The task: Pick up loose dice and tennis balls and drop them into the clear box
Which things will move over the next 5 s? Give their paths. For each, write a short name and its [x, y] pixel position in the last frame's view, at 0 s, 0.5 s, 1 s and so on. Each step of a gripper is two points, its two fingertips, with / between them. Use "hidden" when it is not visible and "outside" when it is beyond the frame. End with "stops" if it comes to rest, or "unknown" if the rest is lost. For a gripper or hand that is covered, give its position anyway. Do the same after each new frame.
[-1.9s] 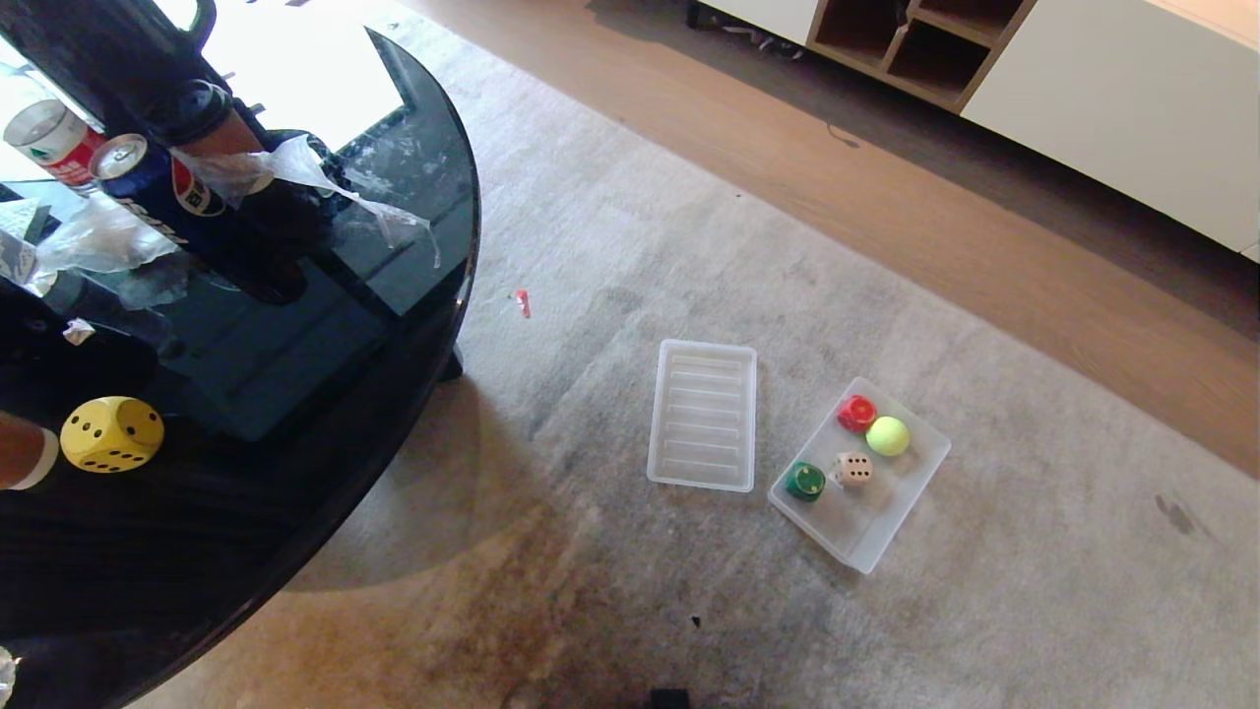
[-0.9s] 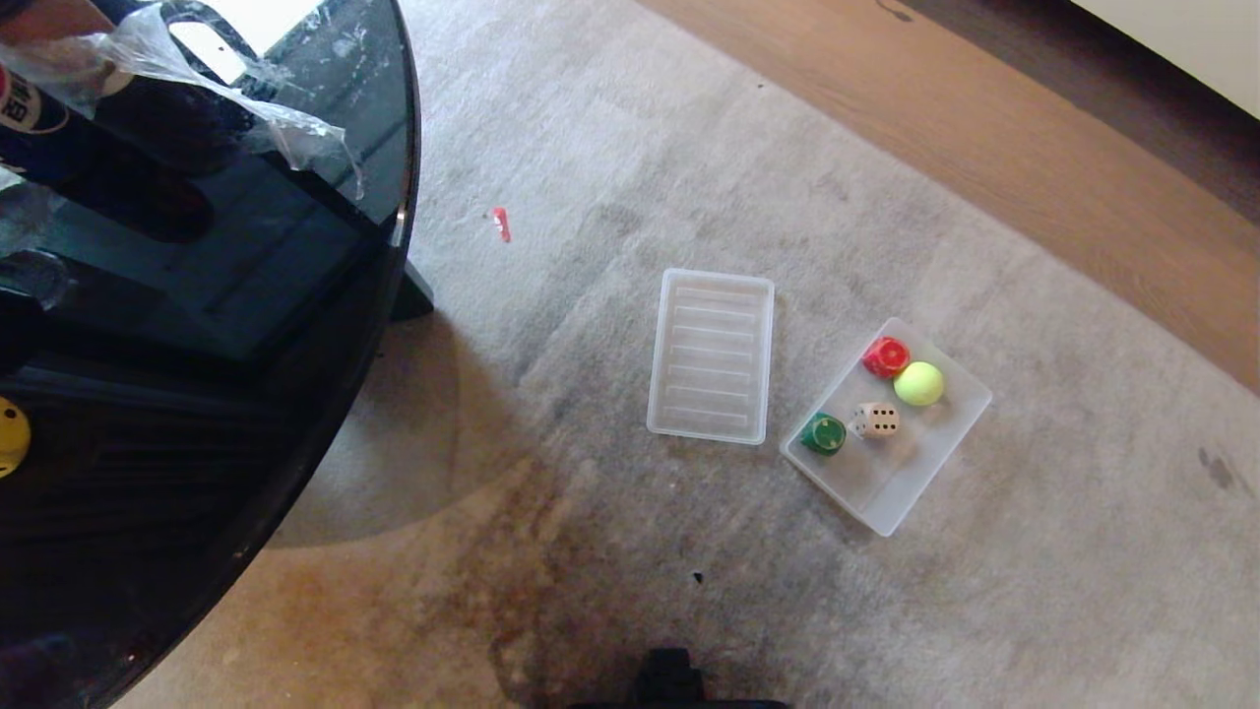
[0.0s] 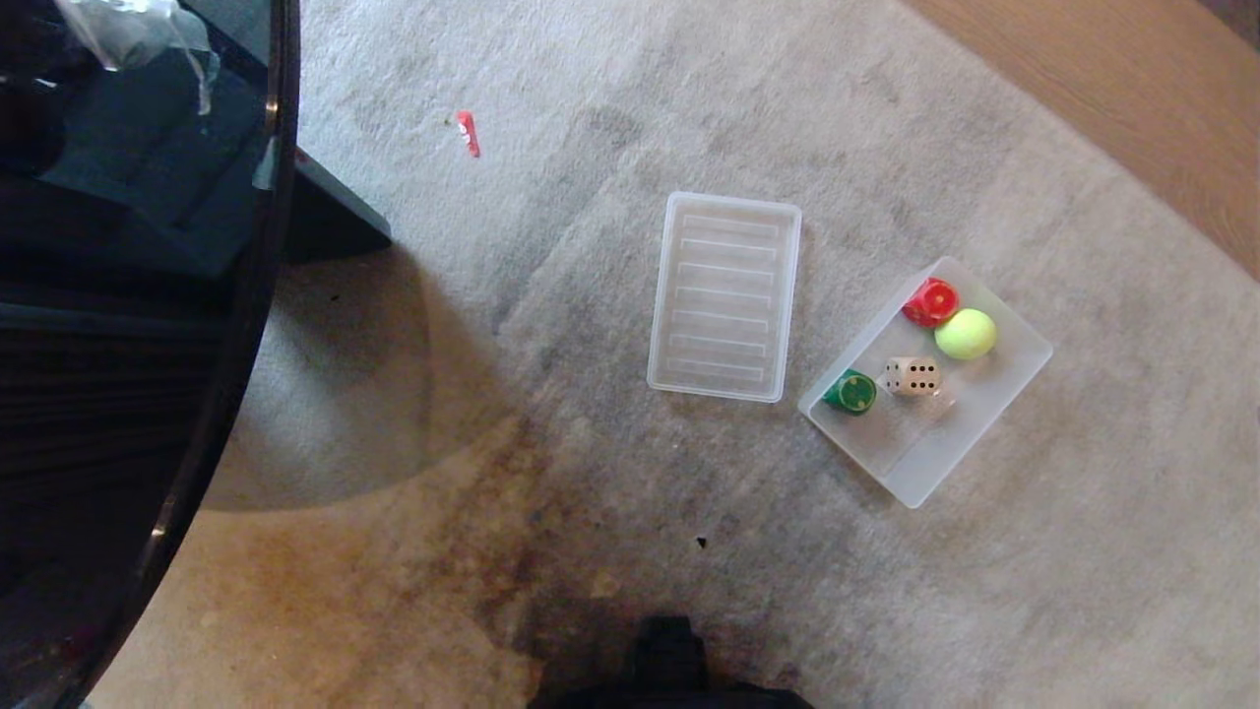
yellow-green tennis ball: hidden hidden hidden hidden hidden hidden [1004, 363] [965, 347] [945, 326] [931, 316] [927, 315]
robot's right gripper: outside outside outside outside [1235, 597]/outside [1049, 409]/[1108, 420] [965, 349]/[1010, 360] [941, 323]/[980, 336] [928, 314]/[966, 326] [916, 309]/[972, 327] [933, 319]/[990, 337]

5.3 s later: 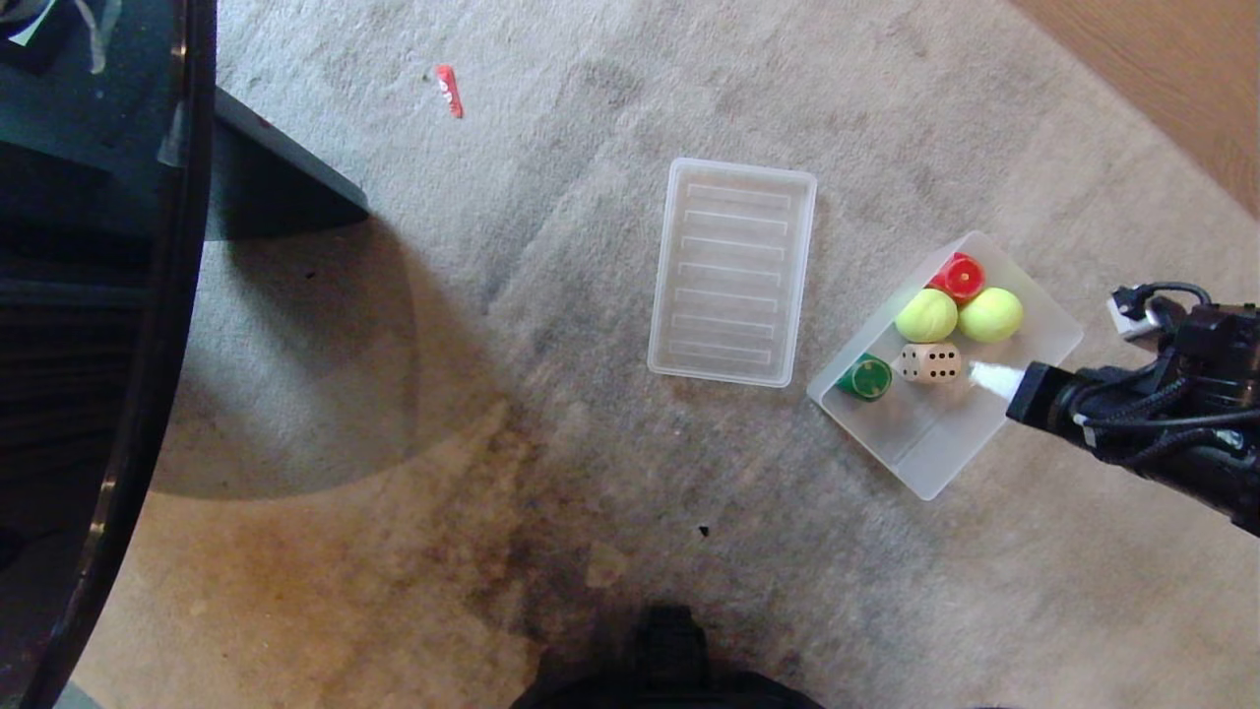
yellow-green tennis ball: [927, 315] [927, 315] [927, 315] [927, 315] [927, 315] [927, 315] [927, 315] [911, 330] [889, 355] [870, 381] [854, 407]
robot's right gripper: [975, 376]/[1014, 388] [1095, 500]/[1097, 500] [1191, 609]/[1193, 609] outside outside stops

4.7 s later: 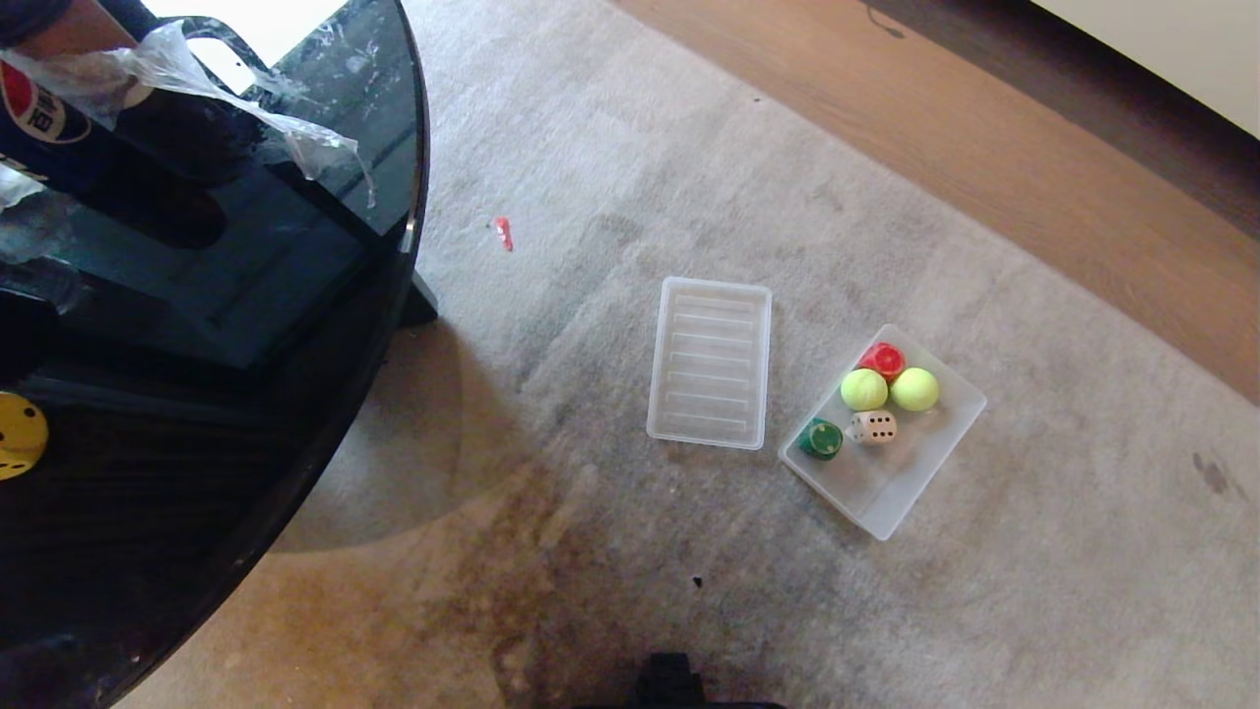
yellow-green tennis ball: [864, 390] [850, 415] [839, 443] [831, 469] [826, 497] [819, 524] [817, 553] [823, 573] [831, 590] [922, 643] hidden

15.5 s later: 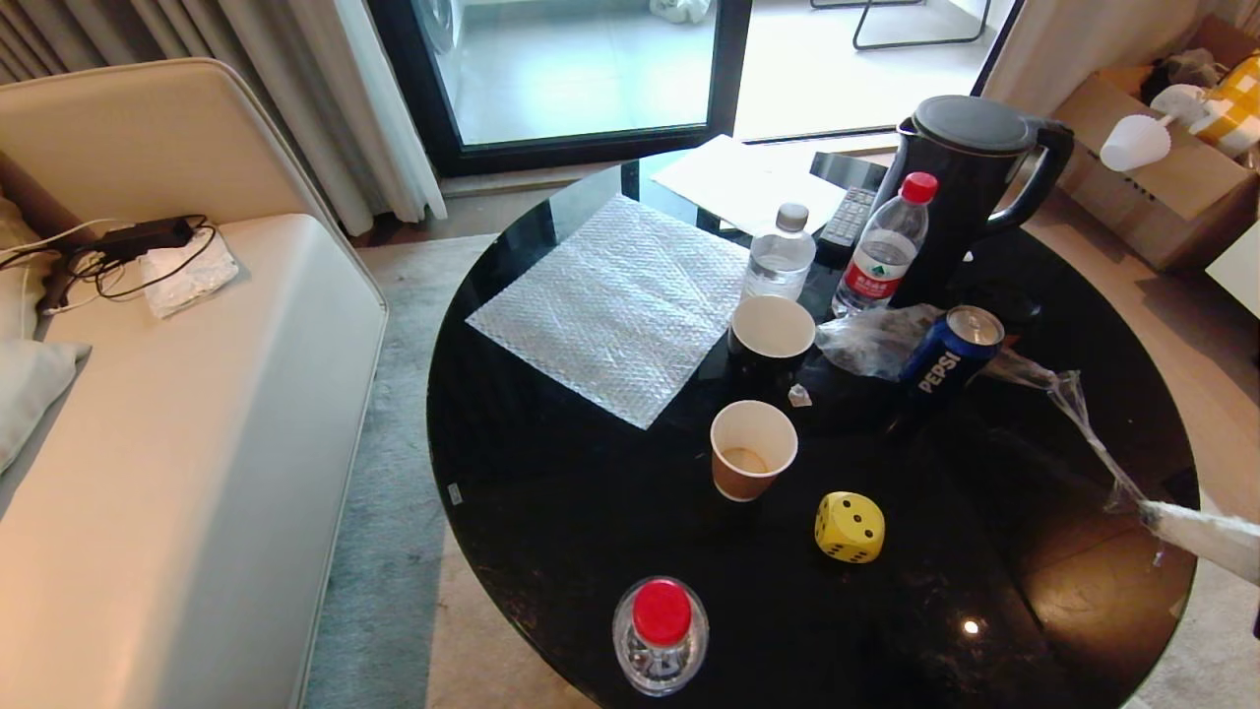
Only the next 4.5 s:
robot's right gripper: [1147, 505]/[1149, 504] [1018, 435]/[1020, 435] [934, 435]/[935, 435] [926, 445]/[928, 445] [911, 493]/[961, 475] [921, 540]/[981, 489] [886, 593]/[926, 512] [868, 604]/[905, 519] [844, 559]/[886, 481] [838, 553]/[881, 477]

